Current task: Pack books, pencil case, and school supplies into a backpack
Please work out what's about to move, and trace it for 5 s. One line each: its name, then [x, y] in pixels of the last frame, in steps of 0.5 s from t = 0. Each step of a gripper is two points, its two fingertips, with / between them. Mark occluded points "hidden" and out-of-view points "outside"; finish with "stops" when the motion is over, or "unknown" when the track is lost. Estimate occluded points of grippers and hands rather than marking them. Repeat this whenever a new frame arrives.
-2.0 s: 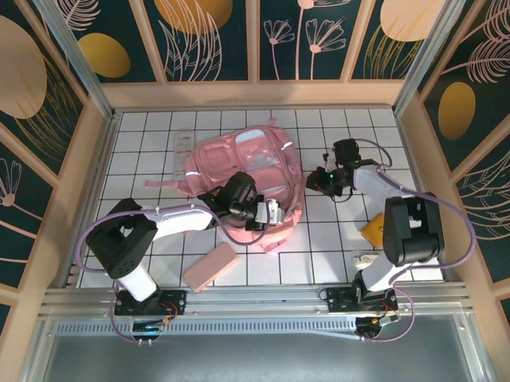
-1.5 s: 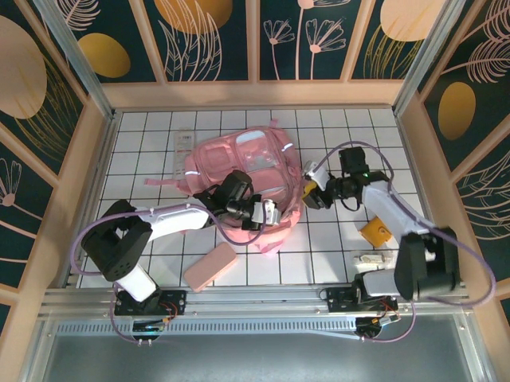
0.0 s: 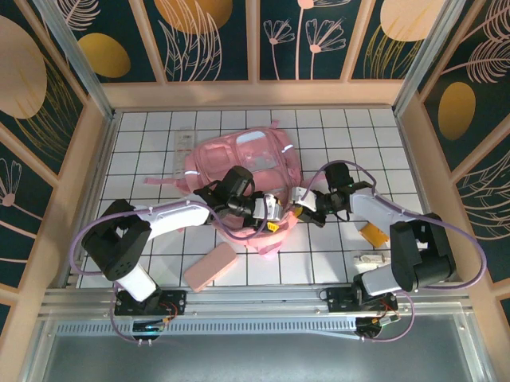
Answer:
robot's left gripper: [281, 211]/[278, 227] [281, 212]/[282, 224] [276, 222]/[276, 222] [271, 228]/[271, 228] [271, 228]/[271, 228] [271, 228]/[271, 228] [271, 228]/[271, 228] [271, 228]/[271, 228] [275, 218]/[271, 229] [276, 189]/[276, 206] [256, 182]/[261, 197]
robot's right gripper: [294, 215]/[294, 215] [298, 215]/[298, 215] [309, 205]/[309, 205] [323, 185]/[323, 185] [304, 199]/[307, 187] [295, 211]/[296, 201] [299, 204]/[299, 204] [309, 186]/[309, 186] [313, 173]/[321, 169] [358, 119]/[389, 124] [338, 149]/[360, 158]

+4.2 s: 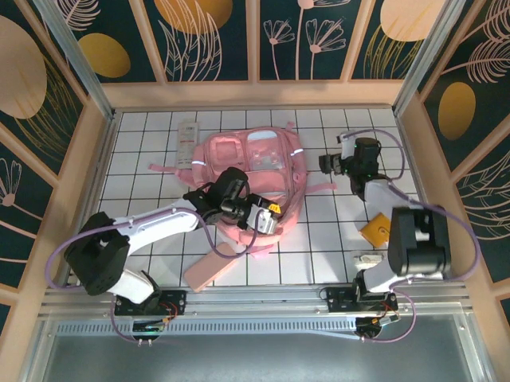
robot's left gripper: [279, 213]/[275, 227] [266, 193]/[266, 207] [230, 159]/[249, 178] [244, 183]/[251, 196] [257, 192]/[258, 212] [258, 201]/[258, 213] [256, 196]/[256, 196] [256, 195]/[256, 196] [254, 196]/[254, 196] [254, 191]/[254, 191] [256, 181]/[256, 181]
robot's right gripper: [324, 157]/[349, 149] [349, 124]/[378, 129] [318, 171]/[340, 179] [306, 184]/[327, 182] [309, 164]/[326, 151] [306, 172]/[317, 154] [300, 172]/[301, 156] [297, 166]/[297, 155] [291, 175]/[290, 164] [294, 168]/[294, 167] [306, 179]/[306, 178]

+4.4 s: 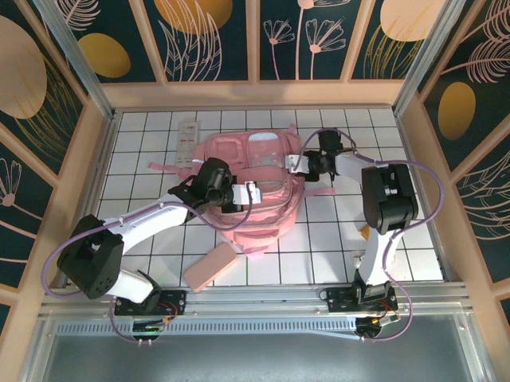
pink backpack: [250, 185] [256, 183] [262, 180] [268, 177] [272, 171] [275, 171] [275, 171] [274, 171] stops
robot's left gripper: [253, 193]/[253, 194] [256, 183]/[256, 183] [257, 173]/[257, 173] [255, 165]/[255, 165] [260, 165]/[260, 165] [262, 175]/[263, 179] [286, 165]/[291, 184] [280, 175]/[279, 193] [277, 182]/[277, 182] [271, 175]/[271, 175] [274, 174]/[274, 174]
robot's right gripper: [292, 170]/[292, 169] [305, 175]/[305, 174] [308, 180]/[308, 180] [298, 193]/[298, 193] [299, 189]/[307, 172] [340, 149]/[356, 159] [316, 164]/[324, 174] [314, 182]/[323, 186] [306, 191]/[313, 186] [310, 194]/[315, 184] [306, 191]/[310, 181]

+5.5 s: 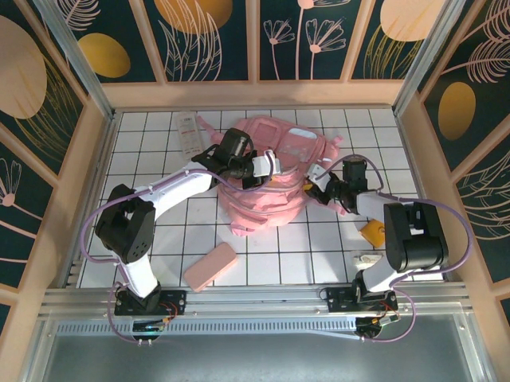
robot's left gripper: [275, 174]/[275, 175] [275, 173]/[275, 173] [275, 172]/[275, 172] [275, 175]/[275, 175] [277, 178]/[277, 178] [274, 165]/[278, 174] [264, 200]/[273, 204] [265, 204]/[275, 206] [265, 203]/[275, 205] [266, 203]/[275, 204] [268, 189]/[278, 191]
robot's right gripper: [303, 186]/[305, 182] [306, 182]/[306, 182] [290, 193]/[290, 193] [279, 200]/[279, 200] [264, 205]/[266, 203] [276, 201]/[279, 190] [292, 197]/[292, 186] [292, 209]/[292, 186] [290, 199]/[292, 174] [288, 196]/[290, 179] [284, 178]/[285, 176]

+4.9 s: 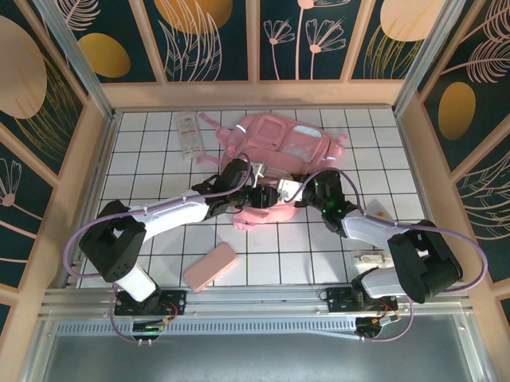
pink backpack: [277, 166] [276, 169] [276, 172] [277, 175] [283, 181] [287, 183] [288, 183] [288, 184] [288, 183] [290, 185] [292, 188]
robot's left gripper: [267, 195]/[278, 196] [272, 186]/[275, 186] [266, 185]/[266, 185] [225, 180]/[225, 180] [247, 185]/[247, 185] [251, 186]/[252, 186] [251, 188]/[251, 188] [252, 189]/[252, 189] [253, 187]/[253, 187] [240, 173]/[240, 174] [260, 191]/[265, 204]
robot's right gripper: [286, 180]/[286, 178] [282, 178]/[283, 177] [283, 178]/[283, 176] [291, 182]/[293, 173] [267, 184]/[281, 155] [270, 196]/[275, 179] [270, 194]/[273, 184] [270, 191]/[271, 184] [271, 183]/[272, 179] [282, 175]/[282, 174] [283, 175]/[283, 173]

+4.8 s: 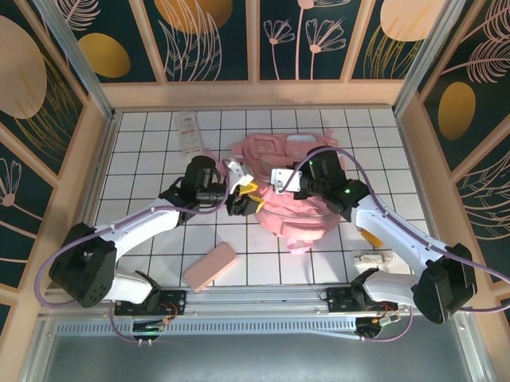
pink backpack: [292, 187] [292, 189] [292, 191] [288, 196] [286, 196] [284, 193] [280, 192] [276, 190] [280, 187] [282, 184] [280, 181]
robot's left gripper: [259, 189]/[264, 202] [262, 185]/[267, 196] [265, 200]/[265, 200] [246, 191]/[246, 191] [241, 170]/[241, 171] [230, 154]/[240, 174] [252, 162]/[255, 185] [259, 161]/[260, 164] [260, 151]/[262, 153] [263, 149]/[265, 151] [254, 140]/[256, 143]
robot's right gripper: [283, 174]/[283, 172] [283, 175]/[283, 173] [284, 183]/[284, 182] [286, 186]/[286, 185] [282, 188]/[282, 187] [270, 173]/[270, 171] [270, 177]/[270, 176] [274, 175]/[294, 148] [336, 169]/[360, 185] [341, 183]/[361, 202] [244, 253]/[252, 226]

